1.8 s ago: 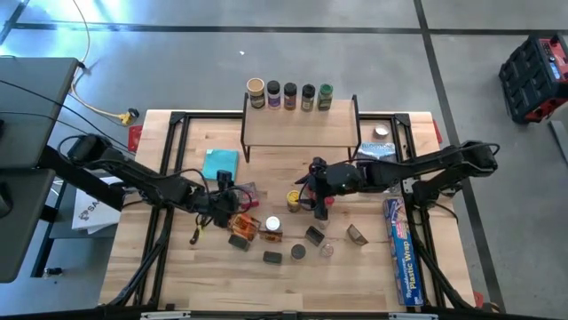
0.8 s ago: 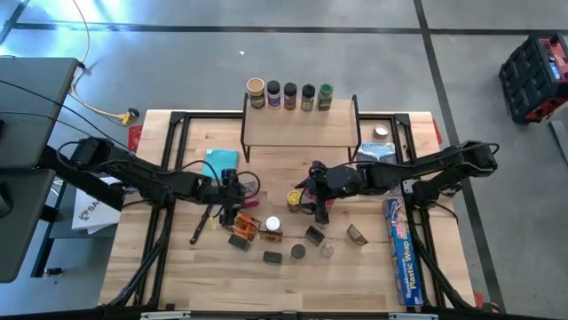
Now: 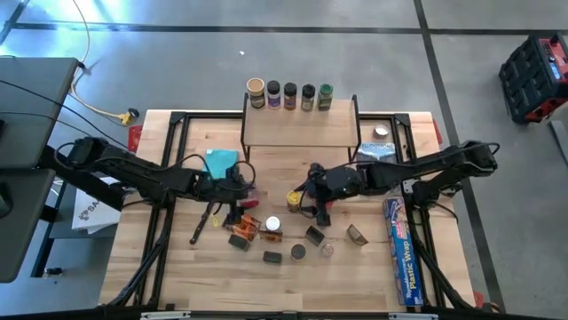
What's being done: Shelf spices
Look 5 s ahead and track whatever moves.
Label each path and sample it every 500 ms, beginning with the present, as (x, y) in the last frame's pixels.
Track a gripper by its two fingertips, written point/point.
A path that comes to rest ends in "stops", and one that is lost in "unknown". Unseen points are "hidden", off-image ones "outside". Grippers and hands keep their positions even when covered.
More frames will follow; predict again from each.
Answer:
white-capped spice bottle: (272, 225) (274, 226) (275, 226) (275, 227) (275, 227) (276, 224) (273, 183) (264, 135) (260, 121) (258, 116) (257, 114)
robot's left gripper: (254, 189)/(255, 206) (263, 214)/(261, 230) (269, 215)/(268, 232) (276, 218)/(273, 235) (280, 220)/(277, 236) (280, 219)/(278, 231) (273, 175)/(275, 187) (265, 117)/(270, 128) (257, 106)/(262, 116) (257, 101)/(263, 111) (256, 100)/(263, 112)
robot's right gripper: (295, 211)/(293, 194) (285, 229)/(283, 213) (286, 221)/(286, 204) (286, 221)/(286, 204) (287, 221)/(287, 204) (297, 212)/(298, 195) (311, 193)/(316, 176) stops

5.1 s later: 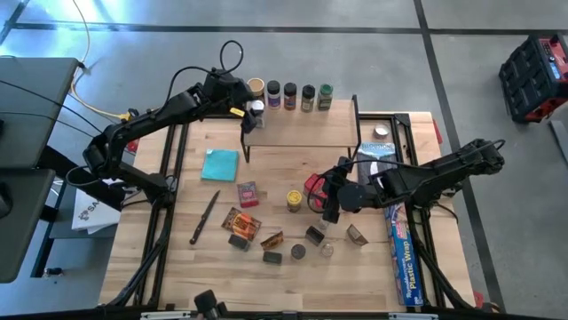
robot's left gripper: (255, 99)/(262, 111) (253, 97)/(259, 107) (240, 87)/(248, 99) (250, 116)/(256, 129) (257, 122)/(262, 131) (261, 121)/(265, 129) (270, 144)/(273, 153) (269, 174)/(272, 182) (270, 185)/(273, 194) stops
robot's right gripper: (312, 193)/(317, 177) (312, 193)/(317, 176) (310, 201)/(313, 184) (309, 211)/(308, 193) (308, 209)/(308, 191) (320, 193)/(324, 175) (329, 203)/(329, 185) (308, 204)/(305, 188) (318, 205)/(318, 190) (325, 210)/(324, 195) (327, 205)/(326, 187)

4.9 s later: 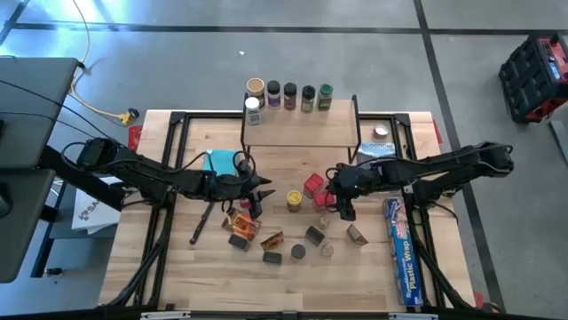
red-lidded spice tin: (323, 202) (323, 202) (322, 200) (321, 197) (333, 146) (339, 122) (340, 113) (341, 107) stops
robot's right gripper: (326, 206)/(325, 189) (327, 211)/(322, 192) (323, 209)/(321, 196) (322, 201)/(320, 189) (332, 148)/(332, 136) (340, 121)/(341, 110) (341, 118)/(342, 106) (344, 108)/(347, 93) (346, 106)/(350, 91) (335, 113)/(337, 101) (335, 112)/(335, 109)

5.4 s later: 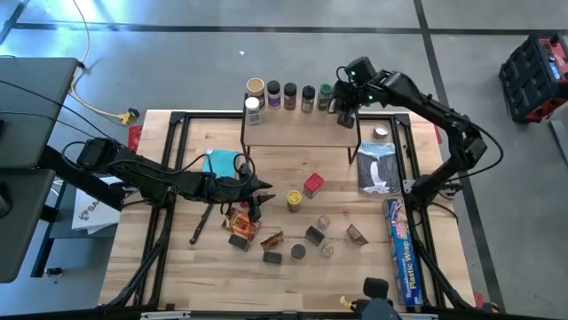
red-lidded spice tin: (313, 186) (313, 186) (313, 186) (313, 186) (313, 186) hidden hidden (318, 199) stops
robot's right gripper: (334, 106)/(334, 103) (334, 121)/(334, 118) (322, 182)/(321, 179) (319, 193)/(314, 180) (316, 190)/(307, 176) (318, 189)/(309, 176) (315, 192)/(312, 185) (319, 195)/(318, 190) (336, 198)/(336, 193) (326, 204)/(331, 196) (318, 200)/(327, 192)

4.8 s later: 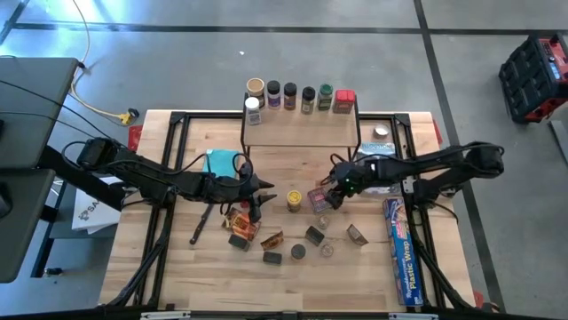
red-lidded spice tin: (319, 199) (316, 198) (315, 197) (321, 196) (328, 196) stops
yellow-lidded spice jar: (294, 201) (294, 201) (294, 201) hidden hidden hidden (289, 206) (285, 212) (281, 219) stops
robot's left gripper: (274, 186)/(277, 195) (274, 186)/(276, 195) (274, 186)/(276, 195) (276, 188)/(278, 196) (308, 183)/(309, 188) (317, 189)/(318, 192) (316, 185)/(317, 188) (316, 193)/(316, 196) (304, 209)/(305, 212) (311, 187)/(312, 189) (313, 192)/(313, 192)
robot's right gripper: (323, 199)/(331, 191) (315, 201)/(322, 194) (322, 195)/(325, 192) (331, 194)/(334, 189) (338, 198)/(340, 193) (343, 208)/(345, 203) (340, 204)/(342, 199) (335, 202)/(337, 197) (336, 202)/(338, 198) (346, 191)/(350, 187) (337, 194)/(340, 190)

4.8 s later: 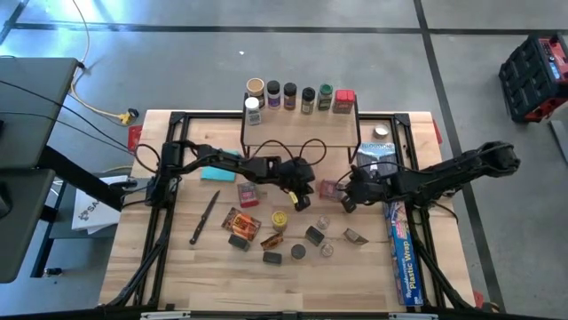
red-lidded spice tin: (330, 191) (328, 192) (328, 192) (325, 192) (323, 197) (323, 200) (323, 201) (323, 200) (322, 197) (317, 191) (316, 195)
robot's left gripper: (312, 191)/(313, 192) (312, 192)/(312, 193) (315, 190)/(315, 190) (317, 189)/(317, 189) (315, 191)/(315, 191) (312, 190)/(312, 190) (309, 196)/(309, 196) (308, 205)/(308, 205) (311, 202)/(311, 202) (306, 186)/(306, 186) (308, 189)/(308, 189)
robot's right gripper: (343, 191)/(346, 187) (337, 195)/(340, 192) (337, 197)/(341, 194) (332, 202)/(336, 199) (332, 204)/(335, 201) (342, 206)/(345, 203) (337, 200)/(339, 198) (335, 200)/(337, 197) (328, 196)/(330, 193) (323, 191)/(325, 188) (326, 194)/(328, 191)

